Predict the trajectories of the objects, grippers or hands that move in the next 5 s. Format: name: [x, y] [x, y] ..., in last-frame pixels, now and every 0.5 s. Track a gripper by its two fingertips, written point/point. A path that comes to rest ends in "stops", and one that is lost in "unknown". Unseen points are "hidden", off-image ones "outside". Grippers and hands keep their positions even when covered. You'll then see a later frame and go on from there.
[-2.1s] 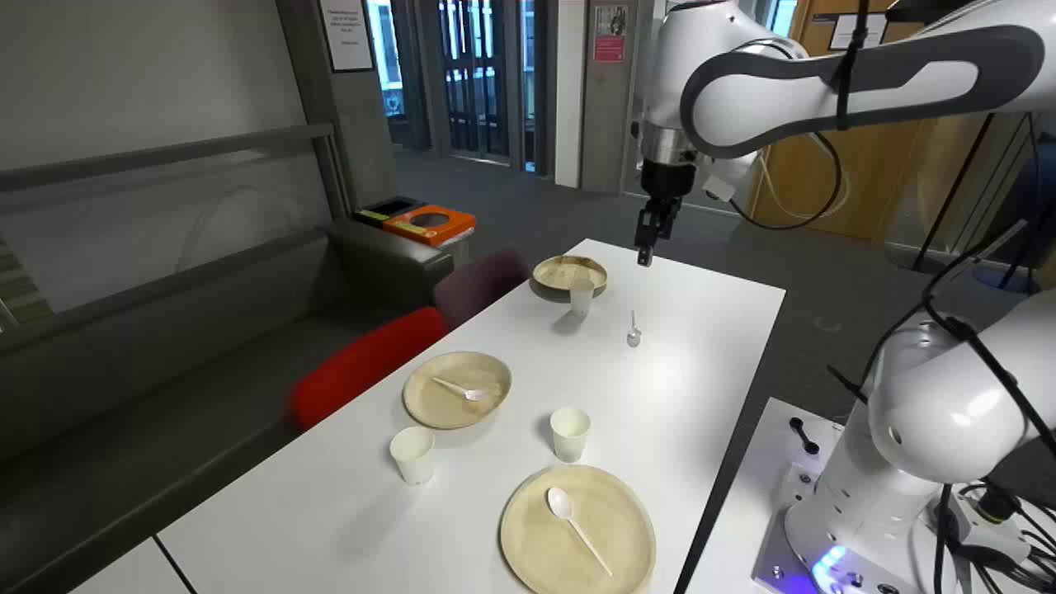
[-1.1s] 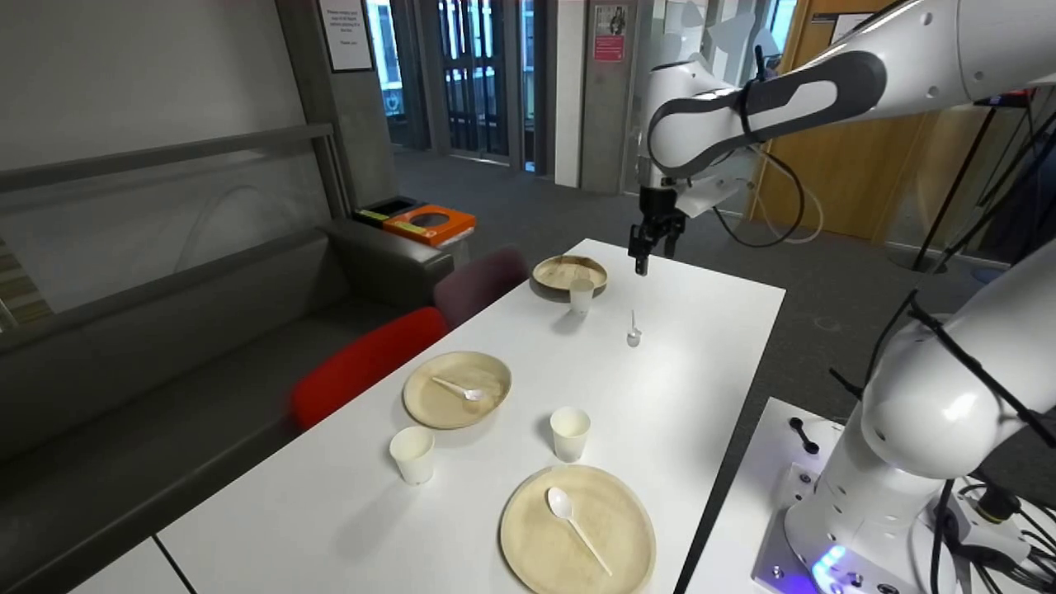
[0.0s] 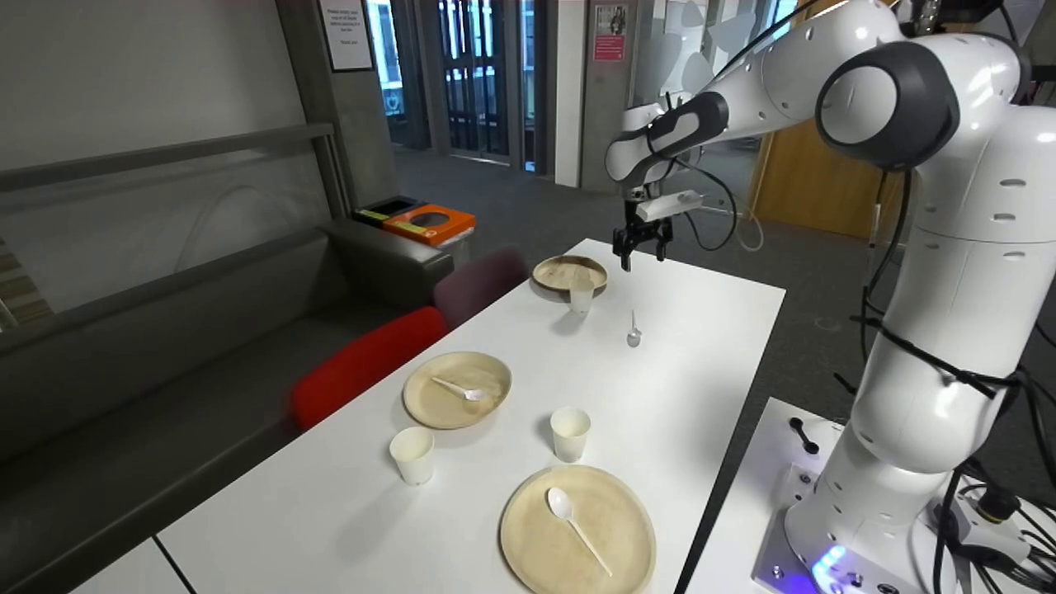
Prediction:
gripper: [660, 261]/[629, 271] [659, 262]/[628, 272] [651, 286]/[618, 291] [648, 298]/[615, 301] [645, 299]/[613, 300] [643, 303]/[611, 304] [639, 311]/[609, 311] [640, 311]/[610, 311] [644, 318]/[613, 318] [650, 324]/[620, 324] [653, 323]/[623, 323]

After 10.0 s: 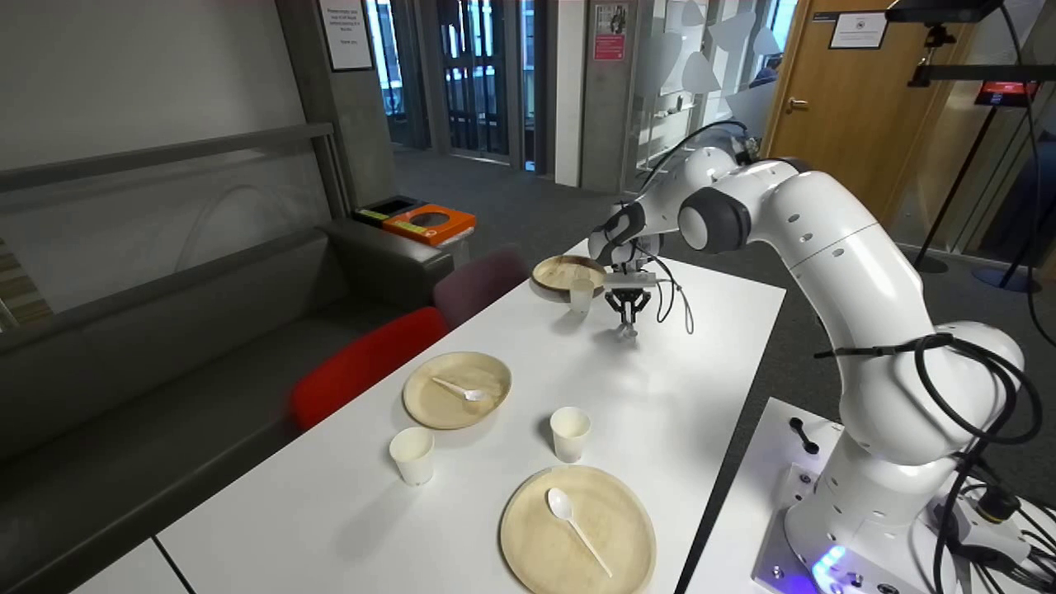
white plastic spoon: [630, 332] [629, 332] [629, 332] [629, 331] [627, 320] [624, 308] [624, 324] stops
gripper: [633, 323]/[626, 323] [631, 323]/[628, 323] [631, 323]/[629, 323] [631, 323]/[629, 323] [631, 317]/[629, 317] [627, 302]/[625, 302] [636, 283]/[633, 284] [646, 278]/[635, 280] [651, 297]/[624, 305] [648, 312]/[619, 321] [646, 314]/[618, 324]

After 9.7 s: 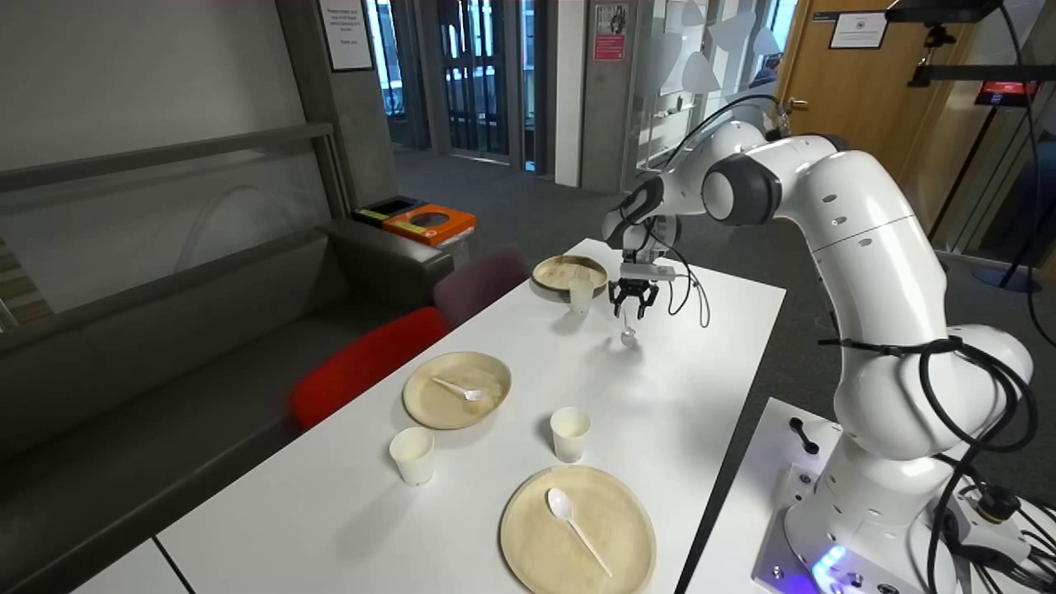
white plastic spoon: [627, 332] [627, 332] [627, 332] [627, 332] [627, 332] [627, 332] [629, 331] [630, 330] [630, 324] [630, 309] [626, 289]
gripper: [639, 318]/[619, 317] [635, 315]/[615, 313] [633, 319]/[613, 317] [635, 323]/[616, 321] [635, 323]/[620, 321] [636, 325]/[621, 323] [635, 326]/[626, 325] [634, 326]/[629, 325] [633, 321]/[630, 321] [632, 308]/[630, 308] [631, 288]/[628, 287]

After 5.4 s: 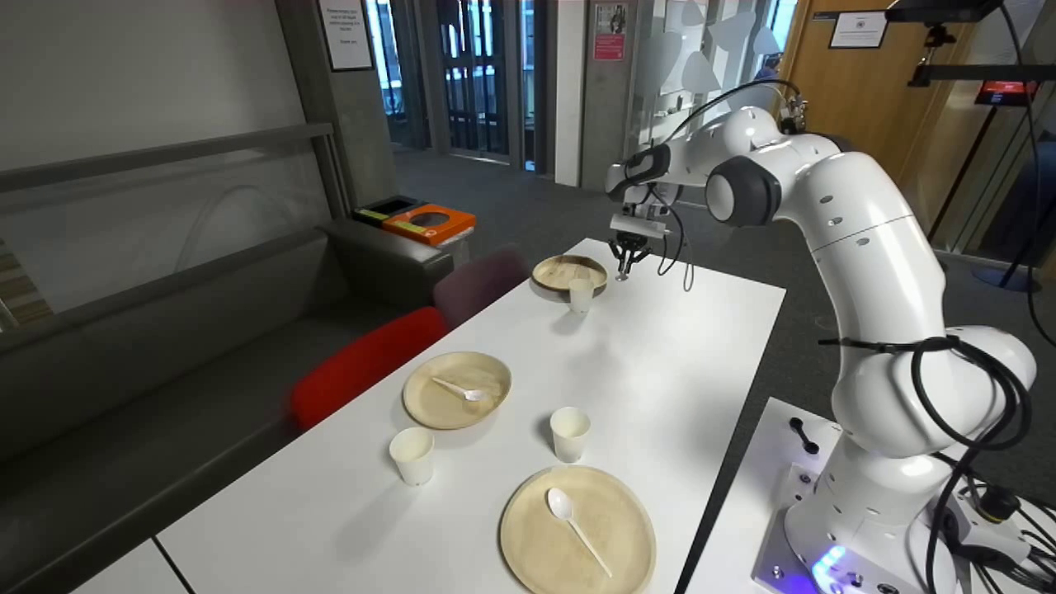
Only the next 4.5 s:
white plastic spoon: [622, 274] [625, 267] [628, 260] [626, 261] [622, 264] [605, 260] [599, 257] [597, 255] [598, 260] [601, 270]
gripper: [626, 274]/[623, 274] [627, 265]/[624, 265] [633, 262]/[629, 262] [630, 270]/[627, 270] [627, 265]/[624, 265] [610, 258]/[608, 258] [605, 255]/[603, 255] [608, 246]/[606, 244] [610, 263]/[608, 262] [606, 273]/[604, 271]

